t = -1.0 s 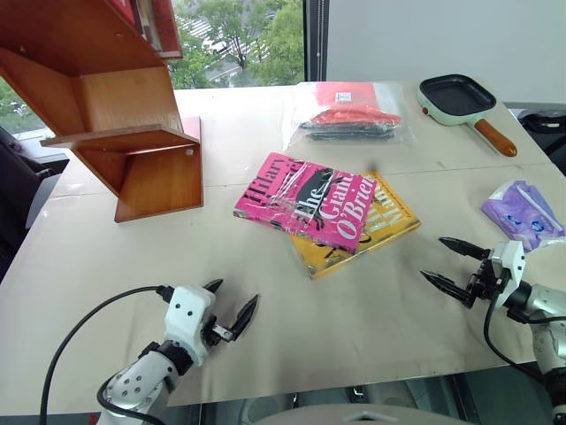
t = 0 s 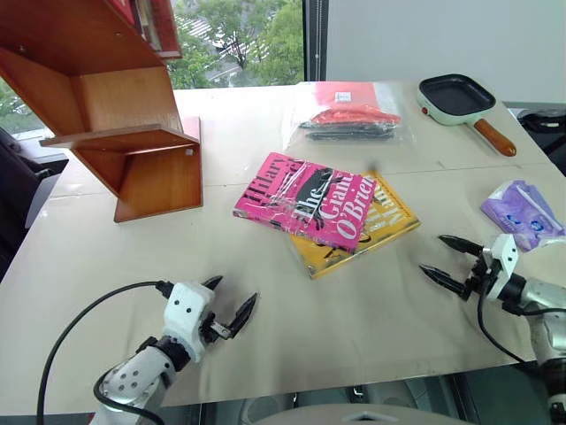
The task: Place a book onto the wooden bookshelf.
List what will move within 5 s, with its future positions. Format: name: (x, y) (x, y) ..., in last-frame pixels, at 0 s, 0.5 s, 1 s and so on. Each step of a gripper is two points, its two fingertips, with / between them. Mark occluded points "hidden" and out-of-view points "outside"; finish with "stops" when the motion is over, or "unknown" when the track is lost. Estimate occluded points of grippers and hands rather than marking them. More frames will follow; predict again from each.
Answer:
pink hardcover book: (306, 198) (306, 198) (304, 199) (297, 202) (295, 206) (292, 209) (299, 208) (302, 208) (302, 205) (274, 136) (205, 76)
left gripper: (223, 276)/(257, 293) (206, 242)/(237, 270) (187, 224)/(216, 260) (186, 236)/(214, 272) (193, 238)/(220, 272) (197, 243)/(224, 272) (217, 239)/(242, 239) (269, 213)/(273, 219) (281, 208)/(279, 215) (252, 149)/(255, 157) (181, 89)/(188, 99)
right gripper: (439, 236)/(419, 266) (393, 187)/(386, 200) (360, 165)/(360, 169) (349, 182)/(350, 187) (350, 192)/(352, 197) (351, 196)/(353, 205) (406, 186)/(404, 214) (429, 207)/(427, 252) (432, 209)/(428, 258) (423, 184)/(419, 229) (410, 133)/(409, 170)

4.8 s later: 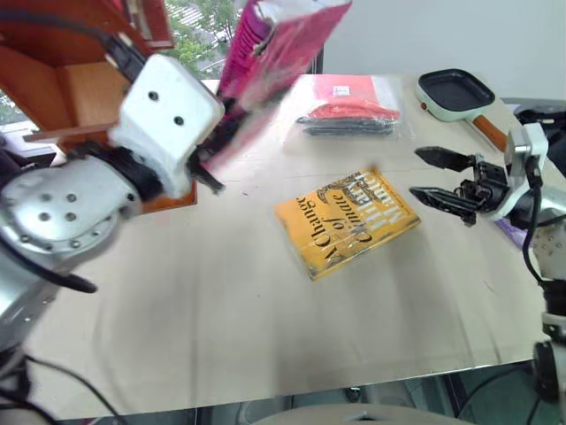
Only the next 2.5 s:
pink hardcover book: (260, 78) (122, 73) (91, 100) (96, 112) (102, 112) (109, 112)
left gripper: (237, 96)/(247, 103) (97, 80)/(99, 94) (71, 99)/(73, 114) (75, 106)/(87, 131) (143, 176)/(169, 199) (210, 245)/(251, 267)
right gripper: (414, 151)/(409, 189) (404, 105)/(410, 140) (402, 98)/(411, 135) (409, 105)/(415, 141) (414, 143)/(410, 176) (419, 181)/(406, 212)

